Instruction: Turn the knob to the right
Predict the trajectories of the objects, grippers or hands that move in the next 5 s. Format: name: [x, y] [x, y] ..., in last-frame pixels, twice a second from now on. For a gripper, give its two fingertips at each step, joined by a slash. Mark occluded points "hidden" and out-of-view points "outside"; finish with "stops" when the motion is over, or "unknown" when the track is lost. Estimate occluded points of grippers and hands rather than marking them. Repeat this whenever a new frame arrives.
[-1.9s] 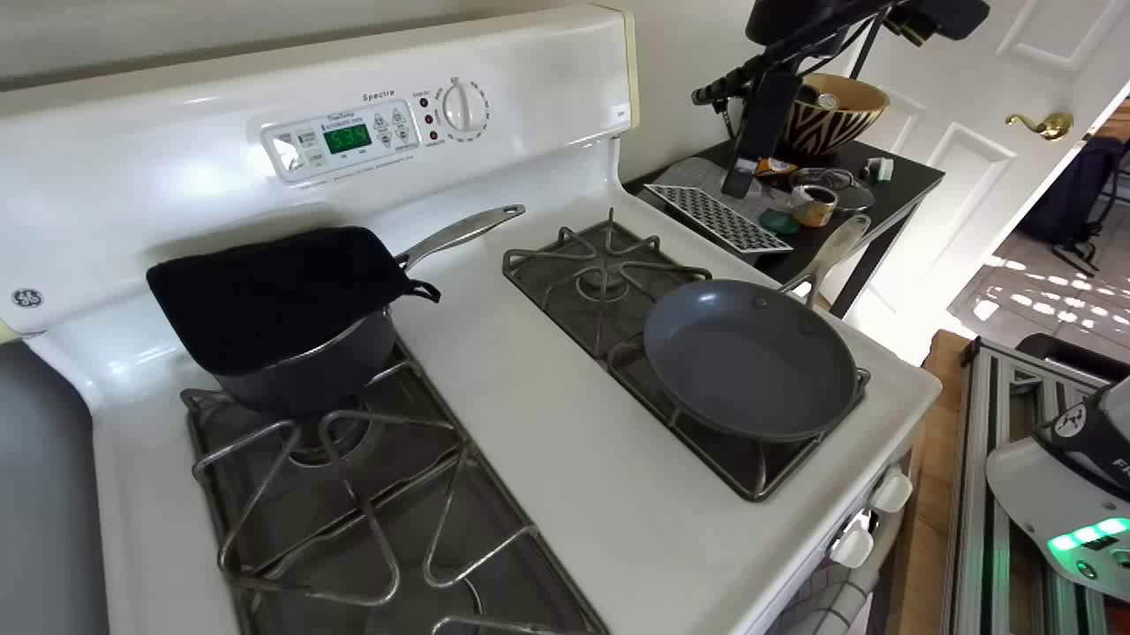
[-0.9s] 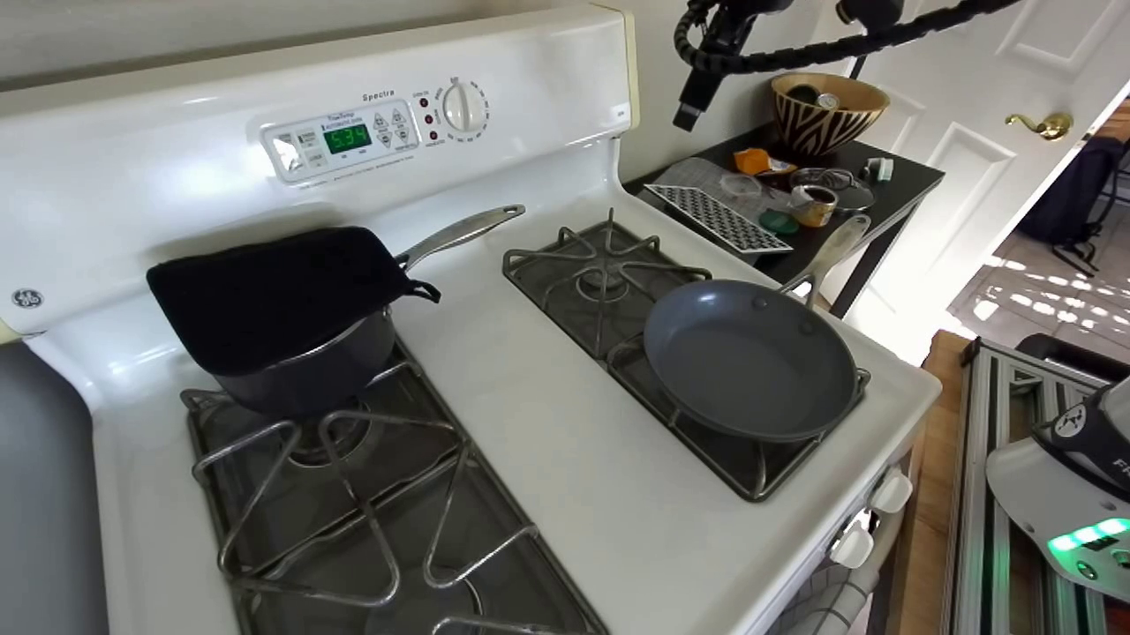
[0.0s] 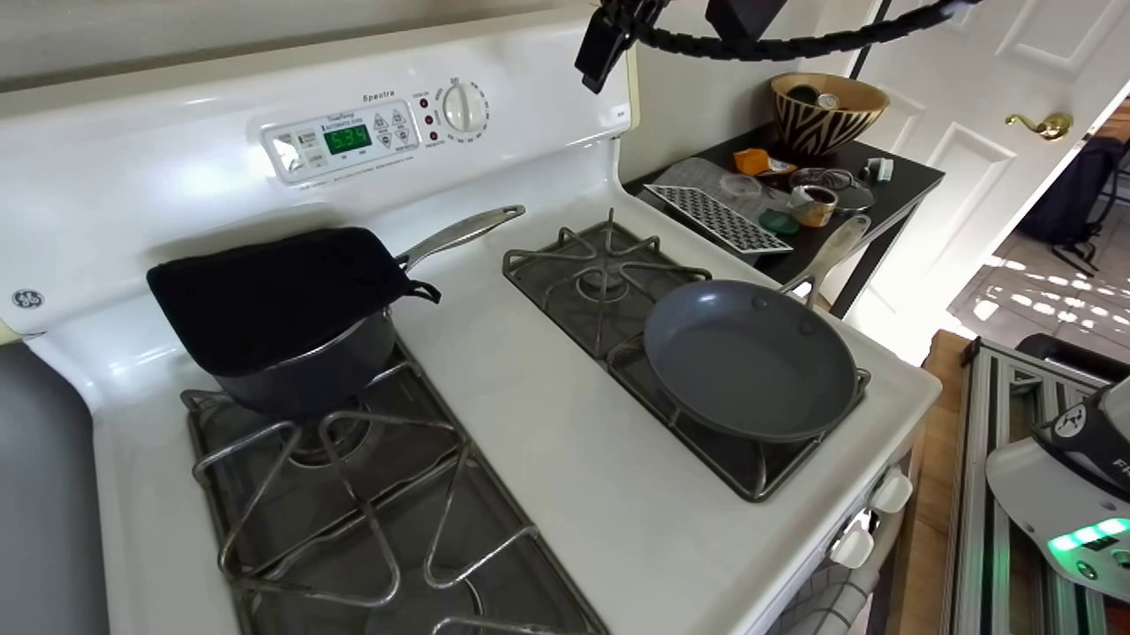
gripper: [638, 30]/[593, 84] [635, 32]/[585, 79] [590, 39]/[535, 80] [552, 80]/[498, 122] [548, 81]/[495, 123] [514, 83]/[464, 126] [479, 93]/[428, 133] [463, 93]/[432, 115] [470, 100]/[413, 133] [473, 109]/[427, 135] [474, 110]/[443, 128]

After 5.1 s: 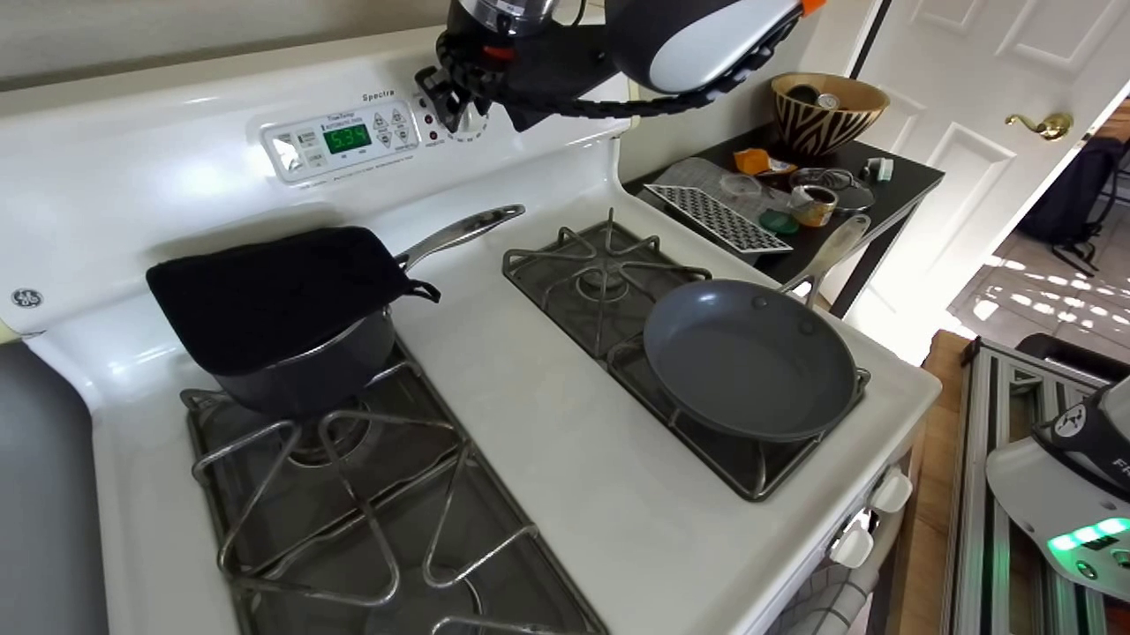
gripper: [474, 110]/[448, 125] [473, 110]/[464, 116] [472, 111]/[463, 115] [472, 112]/[463, 114] [472, 112]/[463, 114] [472, 111]/[462, 112] stops

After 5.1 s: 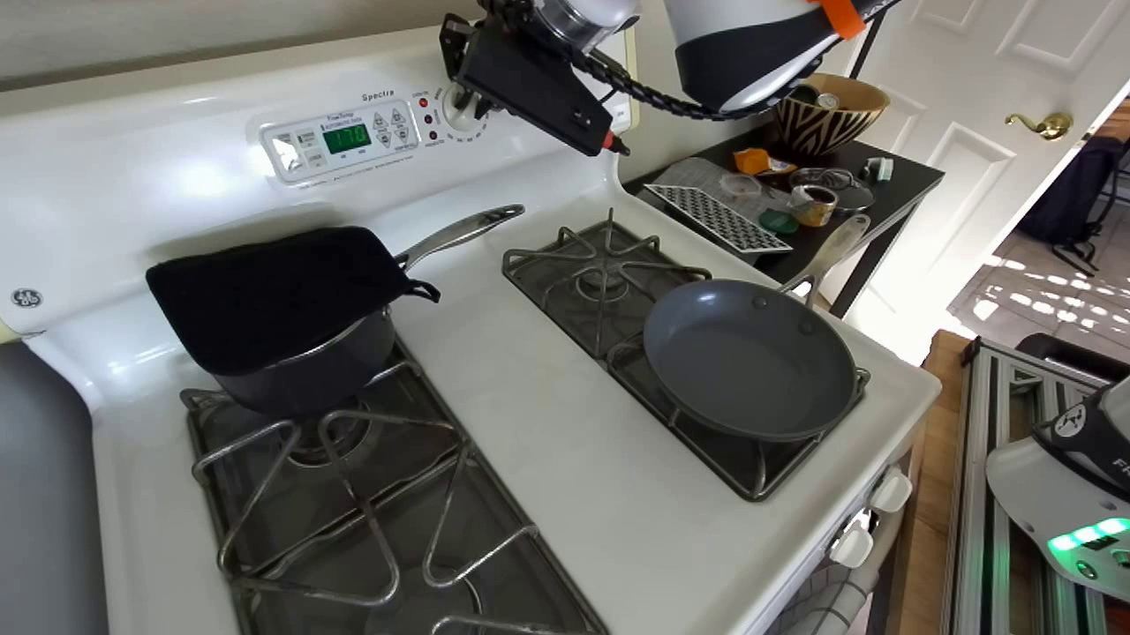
gripper: [472, 110]/[462, 105] [472, 111]/[462, 104] [473, 111]/[464, 104] [473, 112]/[464, 104] [474, 112]/[466, 103] [475, 111]/[466, 102] [494, 121]/[465, 88] [517, 143]/[461, 87] [529, 129]/[462, 86] [553, 98]/[478, 80] [545, 63]/[467, 65]

